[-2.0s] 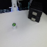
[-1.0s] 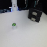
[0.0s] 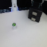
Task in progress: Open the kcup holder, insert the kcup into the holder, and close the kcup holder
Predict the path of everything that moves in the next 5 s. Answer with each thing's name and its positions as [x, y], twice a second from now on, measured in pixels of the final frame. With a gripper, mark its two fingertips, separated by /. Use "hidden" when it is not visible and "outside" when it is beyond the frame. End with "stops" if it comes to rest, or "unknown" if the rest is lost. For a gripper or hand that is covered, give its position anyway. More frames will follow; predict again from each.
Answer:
black k-cup holder drawer with grey handle: [35, 12] [35, 12] [35, 12] [35, 12] [35, 12] [35, 12] [35, 12] [35, 12] [35, 12] [35, 13] [35, 14]
robot gripper: [32, 6]/[39, 8] [33, 9]/[39, 11] [33, 11]/[38, 14] [33, 12]/[38, 14] [33, 13]/[37, 14] [33, 13]/[37, 14] [33, 13]/[37, 14] [33, 13]/[37, 14] [33, 13]/[37, 14] [33, 13]/[37, 15] [32, 15]/[37, 17]

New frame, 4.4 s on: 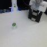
black k-cup holder drawer with grey handle: [35, 12] [35, 13] [35, 14] [35, 15] [35, 16] [34, 17] [34, 17] stops
robot gripper: [33, 13]/[37, 14] [32, 14]/[37, 16] [32, 16]/[36, 18] [31, 18]/[36, 20] [30, 19]/[36, 21] [30, 20]/[35, 22] [29, 21]/[35, 23] [28, 20]/[34, 24] [27, 18]/[32, 24] [25, 18]/[30, 24] [23, 18]/[26, 24]

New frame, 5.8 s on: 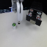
white k-cup with green lid: [14, 26] [14, 26] [14, 26] [14, 26] [15, 24] [18, 20] [21, 15] [26, 11] [30, 9] [33, 8] [35, 8]
robot gripper: [19, 18]/[19, 24] [16, 21]/[15, 27] [14, 23]/[13, 29] [14, 25]/[13, 30] [15, 24]/[14, 27] [17, 19]/[17, 22] [20, 14]/[21, 17] [24, 10]/[27, 12] [28, 8]/[32, 10] [31, 8]/[35, 9] [32, 8]/[36, 10]

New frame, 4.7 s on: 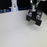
white k-cup with green lid: [34, 8] [35, 9] [34, 11] [34, 11] [34, 11] [34, 11] [35, 11] [35, 12] [35, 13] [34, 14] [34, 14]
robot gripper: [32, 8]/[35, 9] [33, 9]/[37, 10] [32, 10]/[36, 12] [32, 11]/[36, 12] [32, 11]/[36, 12] [32, 11]/[36, 12] [33, 10]/[37, 12] [33, 11]/[37, 13] [33, 12]/[37, 14] [33, 13]/[36, 15] [32, 13]/[37, 15]

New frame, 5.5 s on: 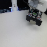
black k-cup holder drawer with grey handle: [34, 17] [34, 17] [34, 17] [34, 17] [34, 17] [34, 17] [34, 17] [35, 17] [35, 15] [35, 13] [35, 13]
robot gripper: [31, 13]/[37, 15] [32, 11]/[38, 13] [31, 10]/[38, 12] [29, 12]/[37, 14] [27, 15]/[35, 17] [28, 19]/[36, 21] [29, 23]/[37, 25] [30, 23]/[37, 24] [32, 22]/[38, 22] [34, 19]/[39, 18] [35, 17]/[40, 16]

